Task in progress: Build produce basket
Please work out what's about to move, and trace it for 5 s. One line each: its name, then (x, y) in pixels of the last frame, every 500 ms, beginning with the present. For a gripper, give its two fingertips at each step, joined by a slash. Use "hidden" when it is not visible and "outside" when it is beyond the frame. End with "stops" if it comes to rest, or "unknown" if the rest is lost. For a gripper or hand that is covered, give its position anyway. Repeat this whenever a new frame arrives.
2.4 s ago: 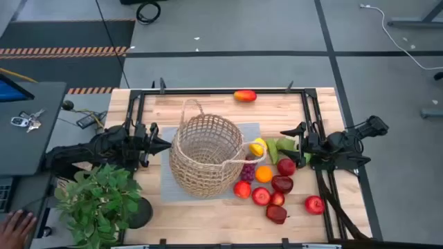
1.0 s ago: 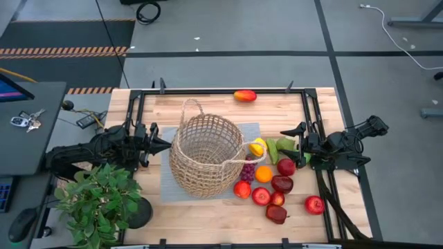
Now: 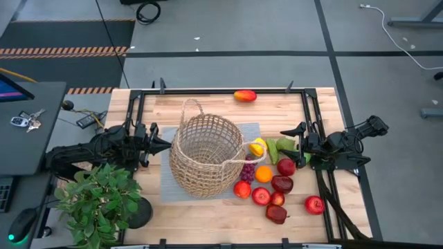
right gripper: (280, 132)/(280, 150) (281, 131)/(281, 148) (294, 117)/(293, 133) (297, 111)/(295, 127) (288, 116)/(286, 131) (279, 125)/(275, 140) (276, 142)/(271, 157) (277, 165)/(273, 180) (276, 187)/(272, 203) (277, 203)/(271, 219) (280, 210)/(272, 227)

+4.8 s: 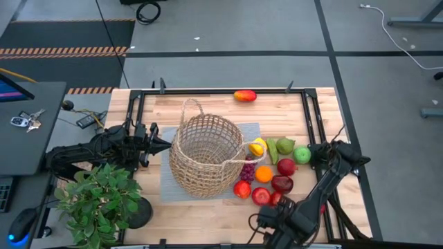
dark red apple with yellow base: hidden hidden hidden hidden hidden hidden (252, 208) (236, 192) (229, 167) (225, 149) (223, 140)
right gripper: (278, 210)/(271, 226) (280, 208)/(272, 226) (280, 206)/(272, 224) (279, 205)/(272, 223) (278, 203)/(272, 222) (276, 204)/(270, 221) (253, 199)/(247, 218) (237, 180)/(232, 203) (230, 153)/(224, 181) (225, 134)/(217, 163) (221, 127)/(218, 153)

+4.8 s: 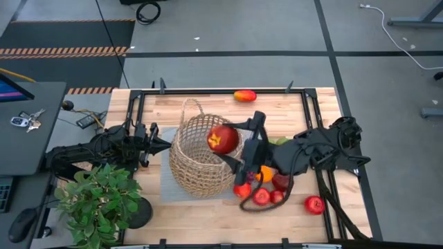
dark red apple with yellow base: (223, 139) (224, 142) (230, 136) (227, 131) (224, 126) (208, 135) (200, 135) (204, 145) (206, 157) (216, 162) (215, 165)
right gripper: (222, 124)/(213, 153) (219, 131)/(226, 153) (222, 130)/(233, 146) (223, 123)/(227, 141) (224, 117)/(221, 136) (208, 126)/(206, 145) (201, 125)/(197, 144) (205, 136)/(201, 154) (206, 148)/(204, 165) (206, 145)/(206, 166) (211, 138)/(210, 159)

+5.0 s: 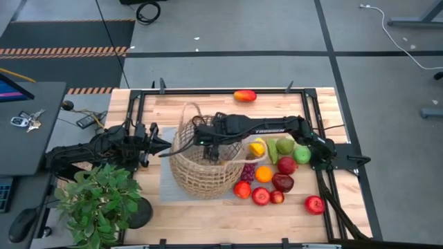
bright red apple: (261, 196) (261, 196) (261, 196) hidden hidden (261, 196) (261, 196) (255, 195) (244, 194) (235, 176) (227, 149)
right gripper: (211, 138)/(210, 159) (230, 123)/(225, 142) (247, 146)/(244, 166) (251, 189)/(243, 207) (255, 191)/(245, 208) (265, 189)/(255, 205) (265, 188)/(256, 204) (258, 186)/(251, 203) (248, 183)/(243, 202) (239, 165)/(234, 186) (233, 138)/(225, 161)

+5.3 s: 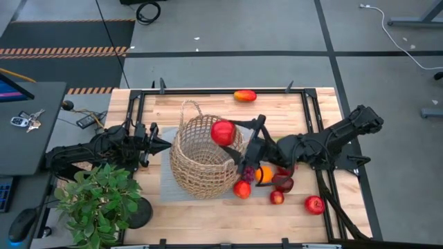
bright red apple: (223, 132) (224, 131) (225, 124) (226, 116) (223, 122) (216, 132) (208, 142) (202, 147) (205, 143) (216, 129) (225, 118)
right gripper: (228, 121)/(220, 145) (226, 124)/(226, 144) (230, 116)/(225, 135) (236, 108)/(220, 124) (232, 116)/(216, 129) (223, 125)/(212, 140) (210, 133)/(205, 152) (194, 137)/(199, 155) (198, 133)/(202, 151) (213, 119)/(213, 138) (224, 109)/(222, 127)

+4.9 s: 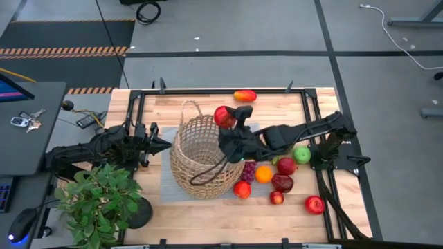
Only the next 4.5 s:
bright red apple: (226, 117) (219, 125) (214, 123) (208, 139) (205, 147) (205, 146) (205, 143) (206, 141) (211, 143) (211, 145)
left gripper: (172, 144)/(172, 146) (172, 144)/(172, 146) (172, 144)/(172, 146) (172, 144)/(172, 146) (172, 144)/(172, 146) (172, 144)/(172, 146) (172, 144)/(172, 146) (172, 144)/(172, 146) (168, 140)/(168, 142) (167, 128)/(167, 130)
right gripper: (226, 107)/(222, 127) (216, 119)/(222, 131) (213, 117)/(214, 131) (209, 131)/(207, 148) (206, 138)/(204, 155) (206, 137)/(204, 154) (206, 134)/(204, 153) (206, 132)/(204, 151) (212, 133)/(210, 153) (213, 135)/(210, 155)

